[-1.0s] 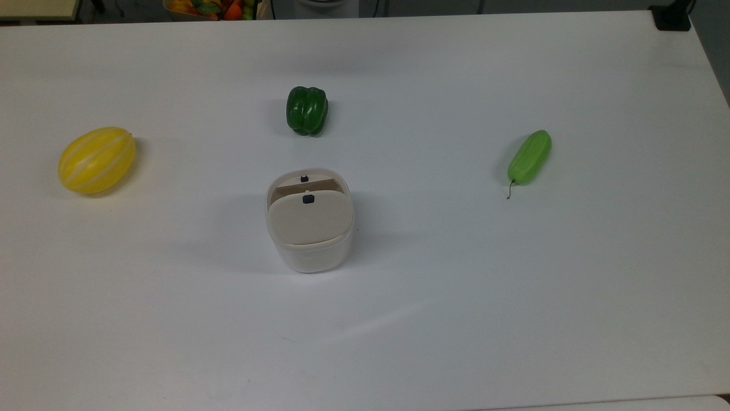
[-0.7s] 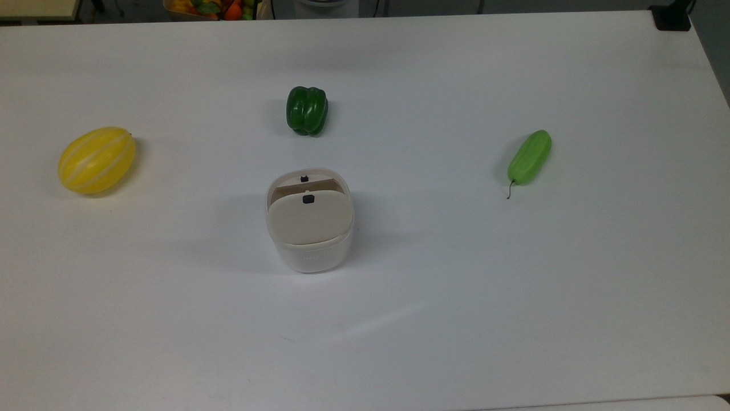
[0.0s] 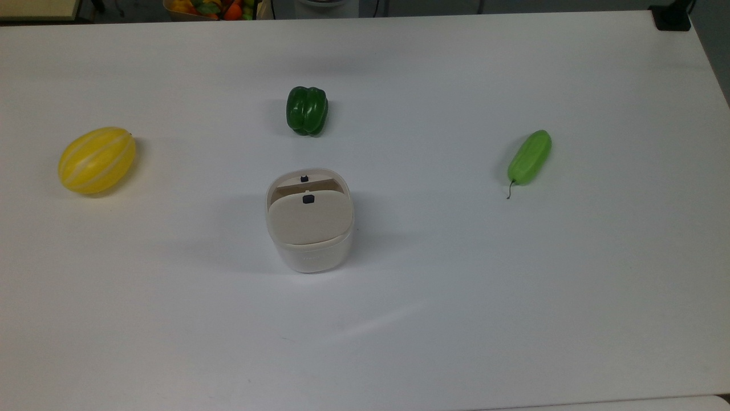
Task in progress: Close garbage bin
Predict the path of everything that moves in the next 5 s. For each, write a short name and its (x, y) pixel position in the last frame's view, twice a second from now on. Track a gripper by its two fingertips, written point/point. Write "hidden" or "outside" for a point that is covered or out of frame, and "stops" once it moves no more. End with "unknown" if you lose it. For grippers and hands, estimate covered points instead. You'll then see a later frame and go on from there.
gripper: outside (207, 3)/outside (234, 9)/(239, 9) (233, 31)/(234, 31) (248, 107)/(249, 107) (258, 175)/(259, 175) (287, 189)/(287, 189) (307, 205)/(308, 205) (315, 201)/(316, 201) (316, 183)/(316, 182) (312, 181)/(313, 181)

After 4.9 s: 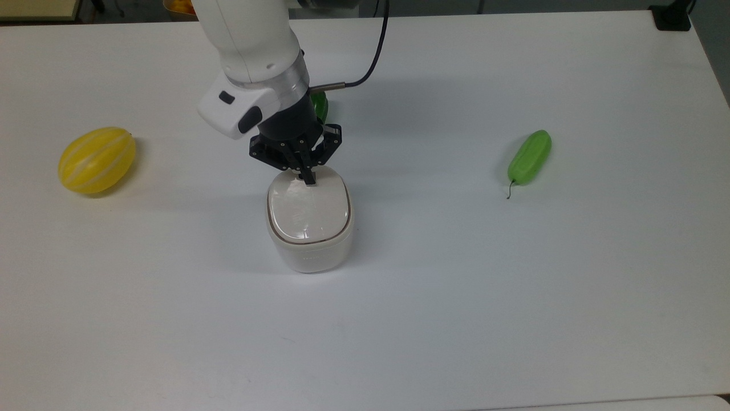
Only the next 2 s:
gripper: (312, 180)/(313, 180) (310, 186)/(311, 186) (309, 184)/(310, 184) (254, 101)/(267, 100) (204, 27)/(255, 27)

